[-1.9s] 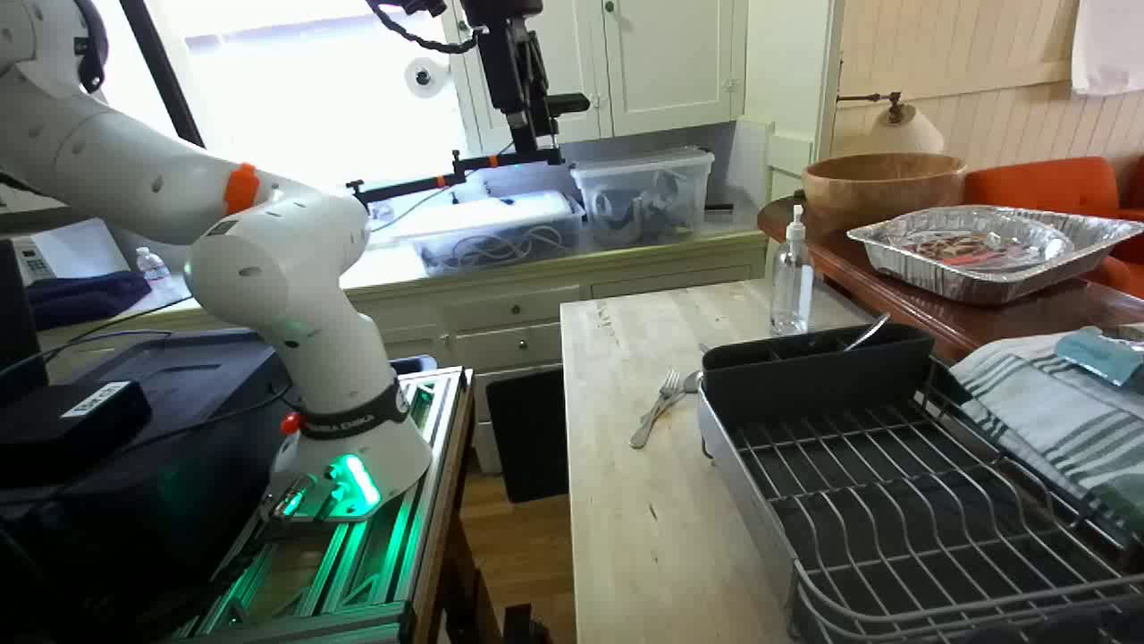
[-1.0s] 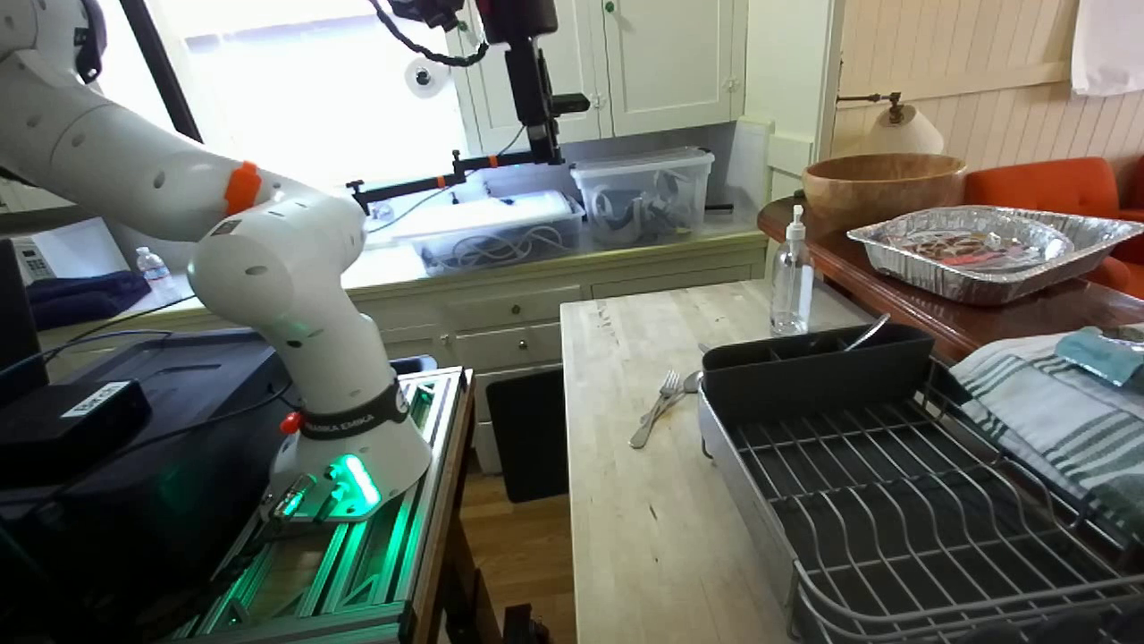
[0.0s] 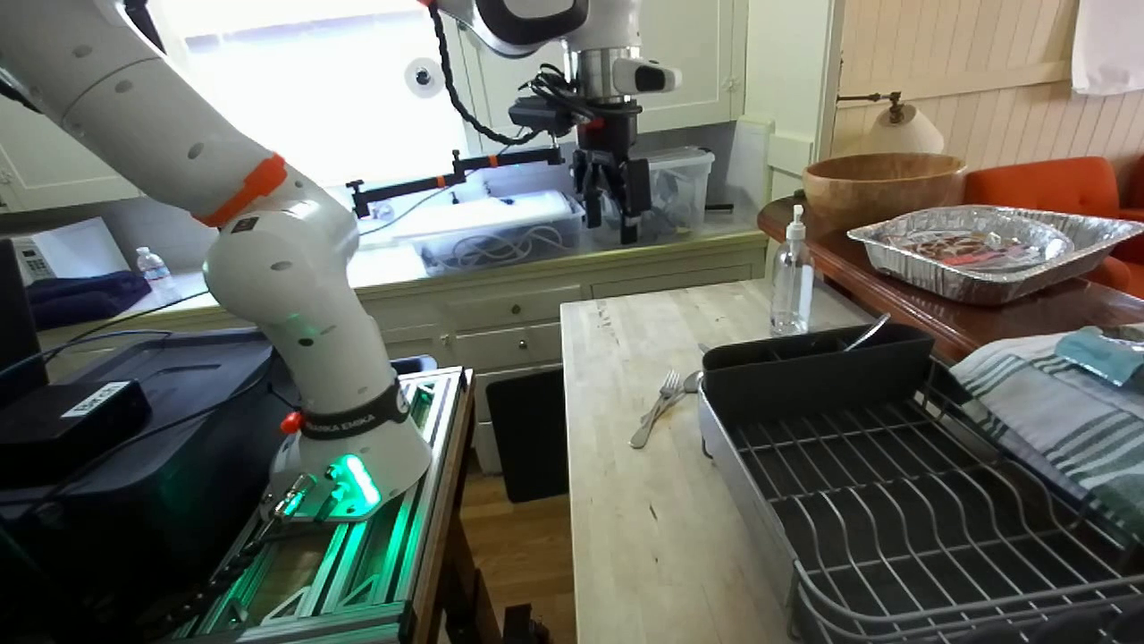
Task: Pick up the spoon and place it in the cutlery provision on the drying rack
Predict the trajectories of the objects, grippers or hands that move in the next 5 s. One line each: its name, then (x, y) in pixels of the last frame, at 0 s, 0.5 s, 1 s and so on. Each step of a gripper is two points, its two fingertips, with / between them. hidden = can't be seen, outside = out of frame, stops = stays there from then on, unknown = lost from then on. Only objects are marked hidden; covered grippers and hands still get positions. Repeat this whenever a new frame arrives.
gripper: (629, 245)/(596, 230) (633, 250)/(597, 234) (653, 287)/(611, 271) (669, 322)/(623, 306) (676, 349)/(631, 330) (685, 363)/(642, 341) (688, 364)/(646, 343) (688, 363)/(651, 344) (689, 363)/(653, 345) (687, 380)/(654, 360) (688, 398)/(656, 379)

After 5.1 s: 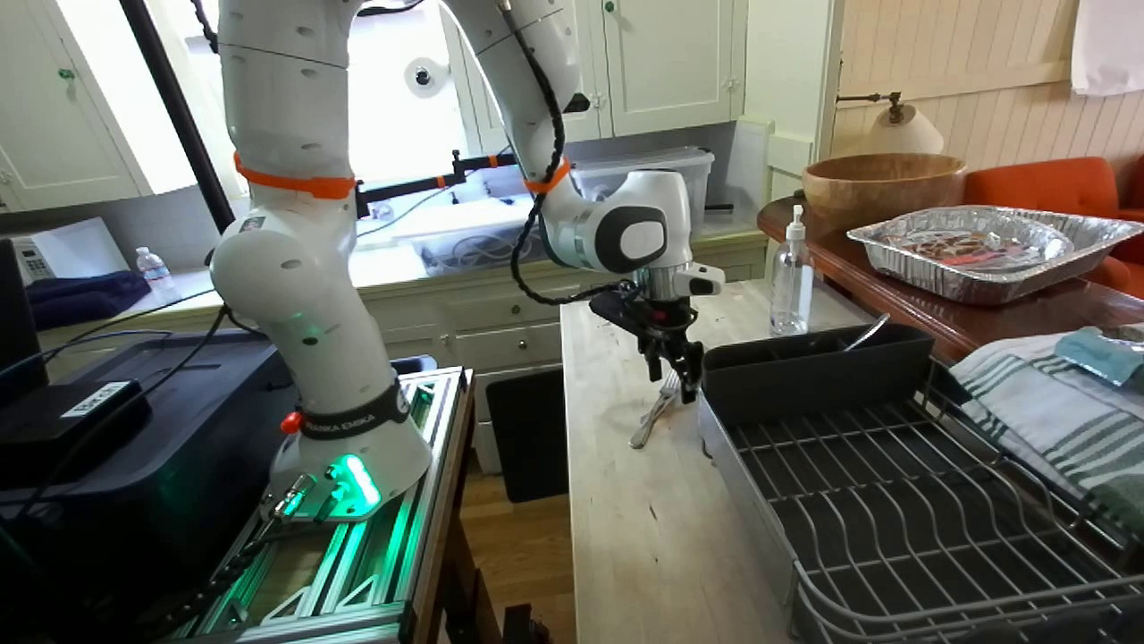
gripper: (688, 400)/(657, 380) (689, 405)/(660, 386) (689, 409)/(663, 393) (688, 407)/(668, 396) (684, 404)/(675, 398) stops

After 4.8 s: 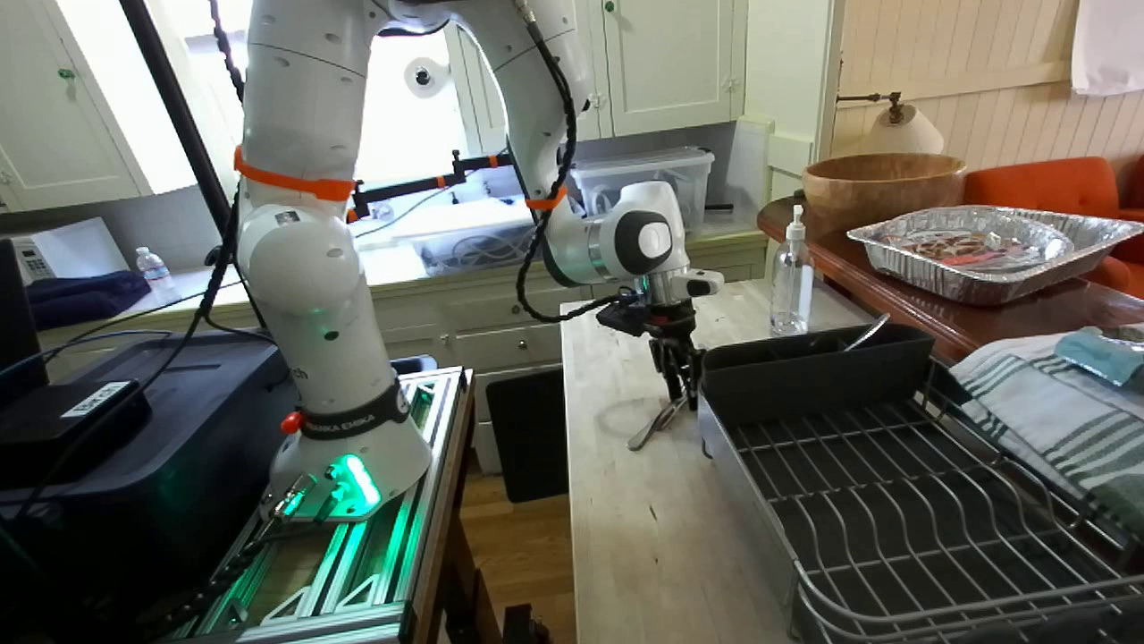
gripper: (696, 407)/(677, 397) (692, 407)/(681, 401) (685, 407)/(684, 406) (683, 401)/(682, 401) (679, 392)/(679, 392) (678, 387)/(678, 387) (677, 379)/(677, 379) (683, 373)/(683, 373) (692, 382)/(692, 382) (689, 387)/(688, 387) (683, 385)/(682, 384)

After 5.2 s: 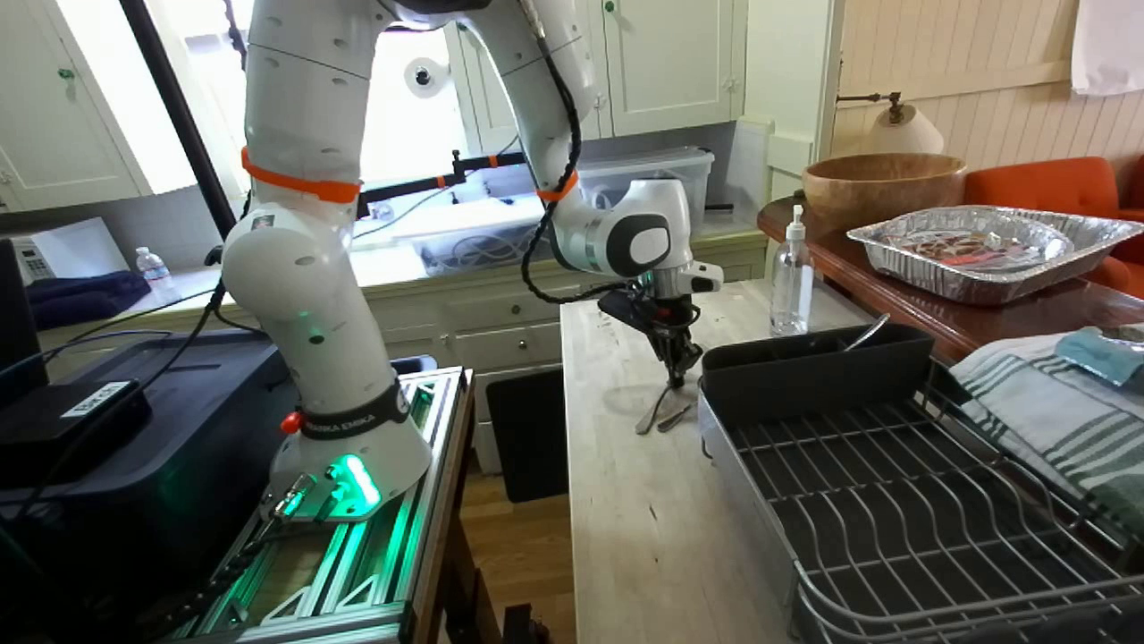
gripper: (677, 385)/(677, 385) (671, 391)/(671, 391) (689, 398)/(675, 389) (695, 399)/(668, 383) (693, 407)/(670, 394) (687, 409)/(681, 406) (688, 405)/(686, 404) (690, 409)/(681, 404) (699, 412)/(674, 398) (691, 407)/(684, 404) (690, 406)/(685, 403)

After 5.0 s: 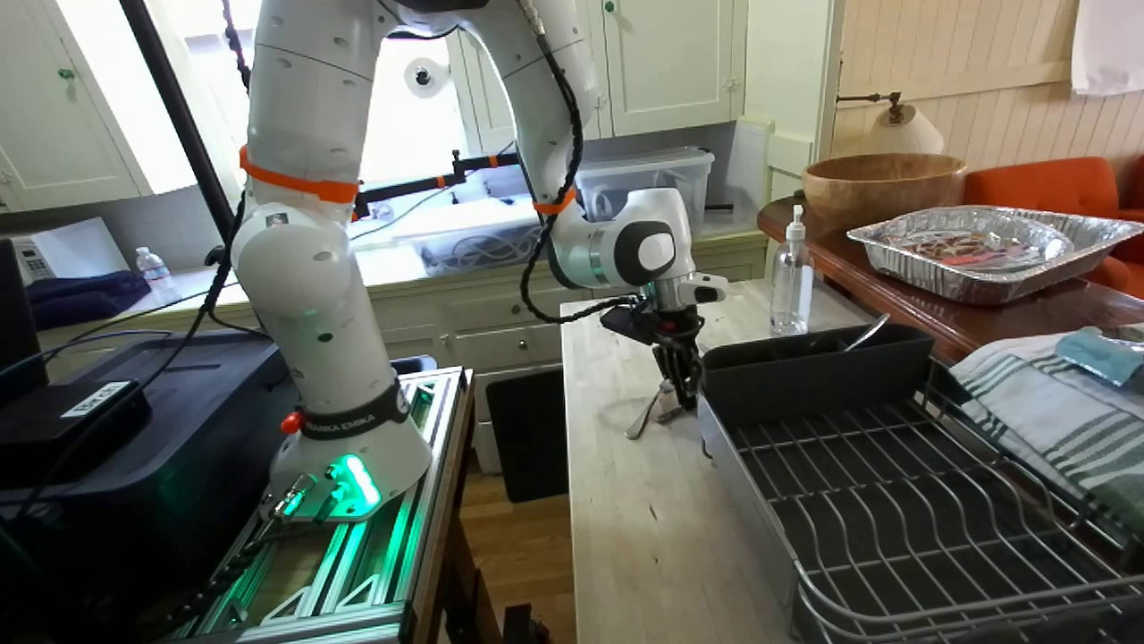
silver spoon: (690, 399) (690, 397) (690, 397) (690, 397) (690, 397) (690, 397) (692, 395) (693, 380) (687, 359) (678, 337) (668, 314)
gripper: (690, 406)/(685, 403) (693, 388)/(689, 385) (705, 382)/(690, 376) (715, 386)/(683, 371) (718, 397)/(687, 380) (709, 398)/(695, 389) (708, 393)/(705, 391) (707, 380)/(705, 378) (697, 360)/(695, 358) (683, 341)/(680, 340) (674, 320)/(671, 319)

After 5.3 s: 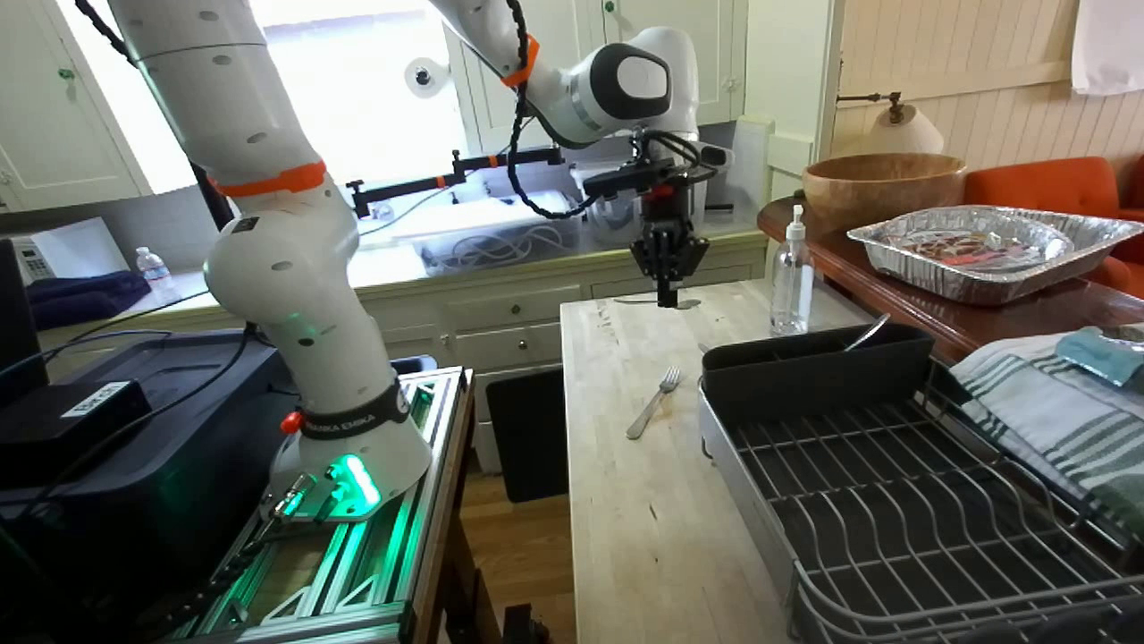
silver spoon: (663, 302) (665, 288) (671, 277) (700, 285) (723, 292) (743, 305) (763, 318) (780, 328) (794, 335) (797, 341) (799, 345)
gripper: (671, 307)/(667, 307) (673, 288)/(668, 288) (686, 284)/(681, 283) (711, 293)/(705, 292) (732, 301)/(726, 300) (752, 314)/(746, 313) (772, 323)/(766, 322) (788, 332)/(782, 331) (803, 332)/(796, 331) (805, 337)/(799, 336) (808, 343)/(801, 343)

